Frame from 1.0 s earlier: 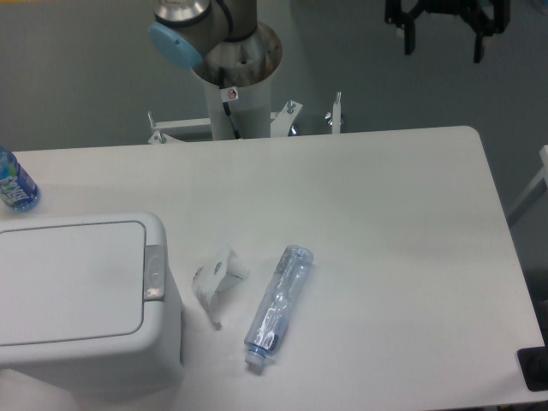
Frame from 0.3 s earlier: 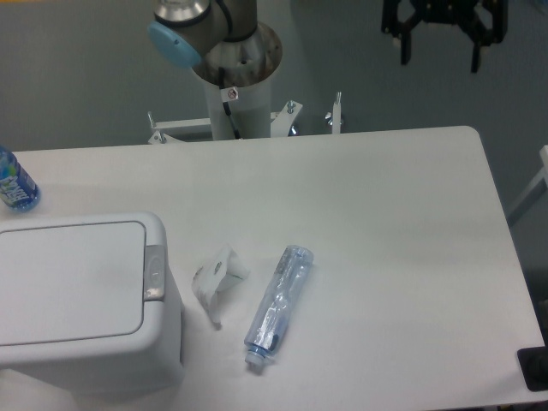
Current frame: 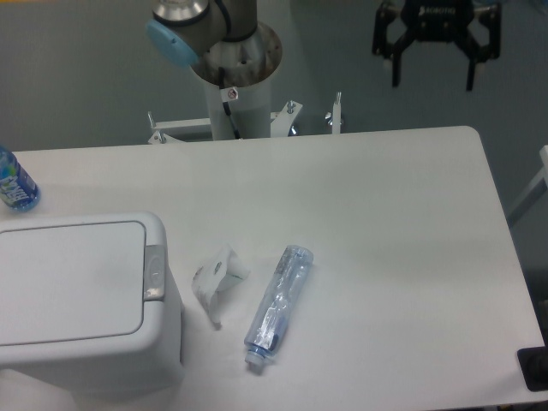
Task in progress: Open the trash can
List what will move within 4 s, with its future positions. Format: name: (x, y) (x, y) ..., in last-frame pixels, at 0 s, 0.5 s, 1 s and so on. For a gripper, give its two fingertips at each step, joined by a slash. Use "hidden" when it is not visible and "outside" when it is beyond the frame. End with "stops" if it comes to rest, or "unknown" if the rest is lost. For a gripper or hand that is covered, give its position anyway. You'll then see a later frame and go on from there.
white trash can lid: (70, 283) (70, 283) (70, 283) (70, 283) (70, 283) (70, 283) (57, 281) (27, 277) (3, 274)
gripper: (471, 85)/(402, 82) (424, 140)/(353, 142) (332, 221)/(261, 222) (263, 265)/(193, 264) (233, 280)/(164, 276) (229, 282)/(161, 279) (228, 284)/(160, 280) (228, 285)/(159, 282) (308, 255)/(235, 256)

